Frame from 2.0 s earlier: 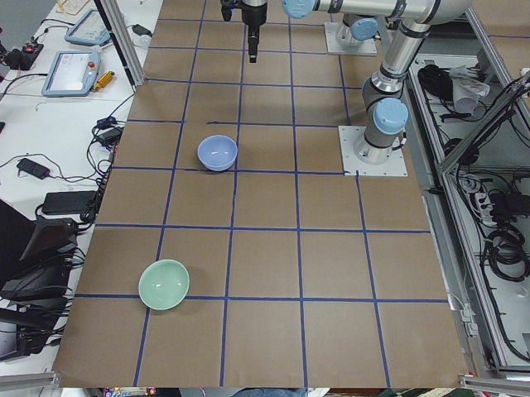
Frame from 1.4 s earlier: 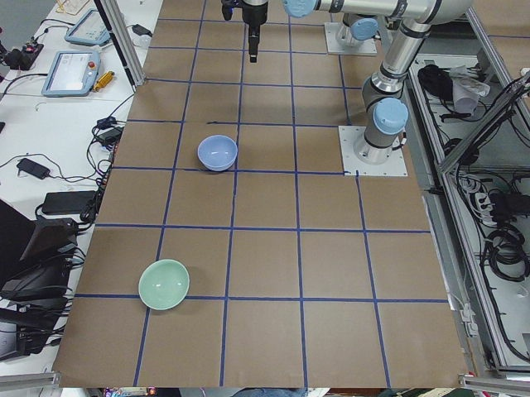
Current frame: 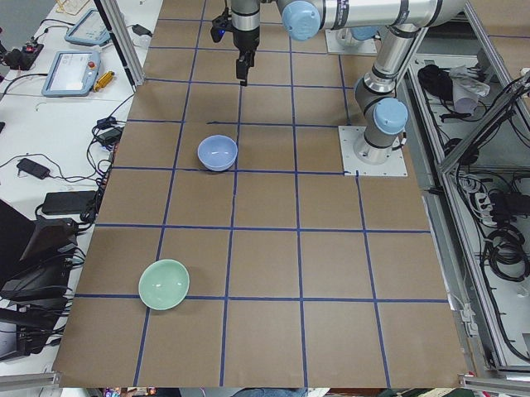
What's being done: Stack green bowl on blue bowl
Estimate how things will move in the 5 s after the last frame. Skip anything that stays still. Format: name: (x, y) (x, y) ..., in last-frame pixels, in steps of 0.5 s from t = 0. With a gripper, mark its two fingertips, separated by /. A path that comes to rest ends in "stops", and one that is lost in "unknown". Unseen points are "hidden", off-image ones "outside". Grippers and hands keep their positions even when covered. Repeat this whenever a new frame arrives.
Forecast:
black two-finger gripper: (243, 85)/(250, 67) (232, 130)/(244, 110) (221, 169)/(238, 150) (210, 203)/(232, 186) (199, 237)/(226, 223) (189, 260)/(218, 248) (179, 277)/(210, 269) (177, 284)/(207, 277) (177, 286)/(206, 280) (179, 286)/(204, 281) (182, 286)/(200, 282)

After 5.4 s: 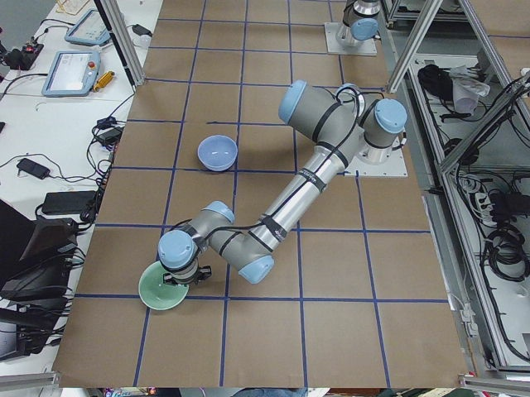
green bowl: (164, 285) (165, 286) (166, 286) (165, 271) (165, 250) (167, 224) (188, 174) (206, 143) (215, 140) (216, 144) (217, 148)
black two-finger gripper: (185, 285)/(197, 283) (188, 284)/(192, 283) (188, 283)/(191, 282) (188, 269)/(191, 268) (187, 249)/(191, 249) (190, 225)/(193, 225) (210, 176)/(213, 176) (226, 145)/(229, 145) (233, 141)/(238, 141) (228, 139)/(241, 139) (223, 137)/(244, 137)

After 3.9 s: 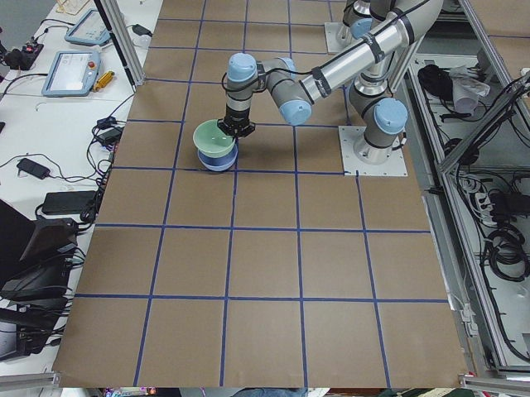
green bowl: (214, 139) (216, 143) (217, 146) stops
black two-finger gripper: (234, 141)/(237, 141) (229, 139)/(240, 140) (224, 137)/(243, 138) (221, 133)/(246, 133) (227, 113)/(248, 108) (233, 94)/(249, 82) (240, 79)/(251, 63) (250, 73)/(256, 57) (259, 67)/(260, 51) stops

